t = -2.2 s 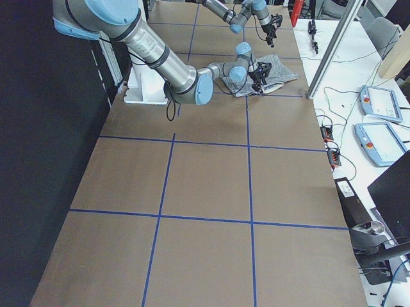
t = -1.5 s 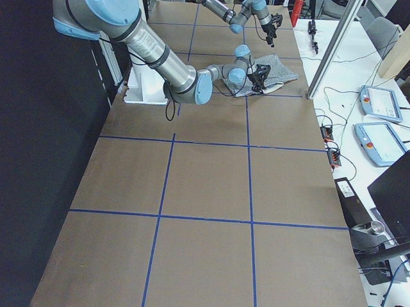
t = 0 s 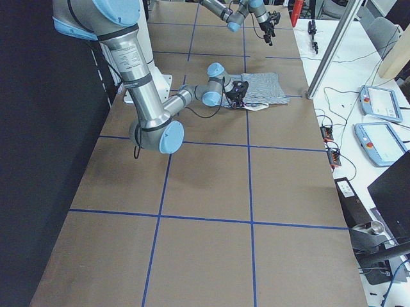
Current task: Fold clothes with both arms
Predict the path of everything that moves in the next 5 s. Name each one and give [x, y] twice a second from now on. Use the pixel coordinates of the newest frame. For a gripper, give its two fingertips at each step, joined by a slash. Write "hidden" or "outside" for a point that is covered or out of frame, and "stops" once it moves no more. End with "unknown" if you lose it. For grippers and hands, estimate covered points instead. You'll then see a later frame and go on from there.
robot's left gripper: [274, 39]/[271, 47] [273, 40]/[270, 48] [271, 41]/[268, 49] [259, 50]/[257, 55] [230, 62]/[230, 65] [216, 73]/[218, 75] [216, 76]/[217, 78] [215, 77]/[217, 79] stops
robot's right gripper: [244, 105]/[243, 106] [239, 110]/[238, 111] [237, 106]/[235, 116] [226, 102]/[224, 116] [223, 98]/[221, 112] stops

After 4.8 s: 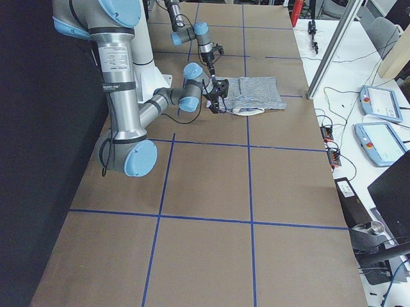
robot's right gripper: [223, 98]/[221, 112] [223, 98]/[221, 112] [224, 91]/[218, 103] [222, 91]/[216, 100] [222, 93]/[216, 102] [223, 95]/[217, 102] [221, 97]/[216, 104] [219, 99]/[213, 105] [218, 100]/[213, 106] [217, 101]/[214, 104] [216, 100]/[215, 101]

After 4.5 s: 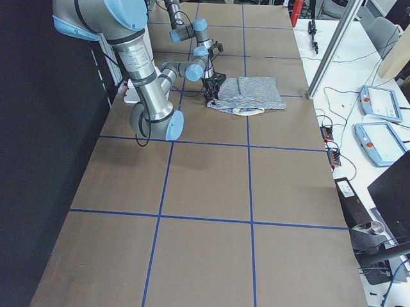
striped shirt: [247, 95] [246, 94] [246, 94] [240, 93] [233, 92] [229, 92] [233, 92] [236, 94] stops
robot's left gripper: [213, 79]/[213, 79] [213, 79]/[213, 79] [213, 77]/[213, 78] [205, 61]/[205, 61] [199, 53]/[199, 53] [208, 57]/[208, 57] [224, 59]/[224, 59] [239, 67]/[239, 68] [246, 73]/[246, 73] [247, 72]/[248, 74] [251, 62]/[250, 69]
robot's right gripper: [217, 101]/[214, 104] [216, 100]/[215, 101] [216, 98]/[215, 99] [208, 86]/[208, 87] [203, 82]/[202, 82] [217, 82]/[217, 82] [235, 88]/[235, 88] [243, 94]/[243, 94] [245, 98]/[245, 99] [247, 96]/[246, 98] [250, 84]/[246, 93]

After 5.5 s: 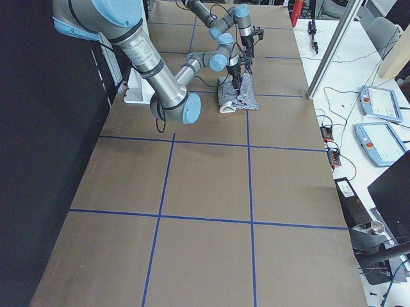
robot's left gripper: [253, 59]/[251, 65] [253, 59]/[251, 65] [253, 59]/[251, 65] [252, 58]/[251, 65] [251, 59]/[250, 66] [242, 71]/[242, 78] [242, 77]/[242, 85] [250, 73]/[251, 81] [264, 63]/[264, 72] [264, 55]/[263, 63] [263, 22]/[259, 30]
robot's right gripper: [239, 83]/[238, 92] [236, 89]/[236, 97] [241, 94]/[242, 102] [259, 99]/[261, 105] [269, 92]/[270, 99] [269, 87]/[270, 96] [268, 88]/[269, 96] [268, 89]/[269, 97] [268, 89]/[269, 97] [264, 89]/[265, 99] [261, 105]/[266, 117]

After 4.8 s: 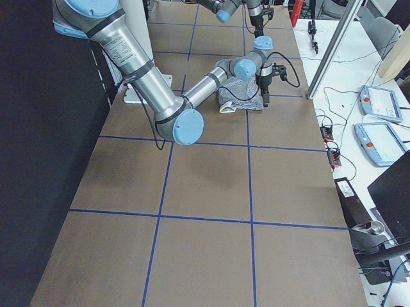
robot's left gripper: [262, 38]/[260, 46] [264, 2]/[259, 11] outside outside/[236, 2] outside/[229, 2] stops
robot's right gripper: [263, 96]/[265, 107] [254, 126]/[262, 140] [230, 173]/[237, 192] [210, 199]/[212, 221] [206, 201]/[207, 223] [207, 199]/[208, 221] [205, 201]/[207, 222] [203, 202]/[204, 224] [201, 202]/[202, 224] stops

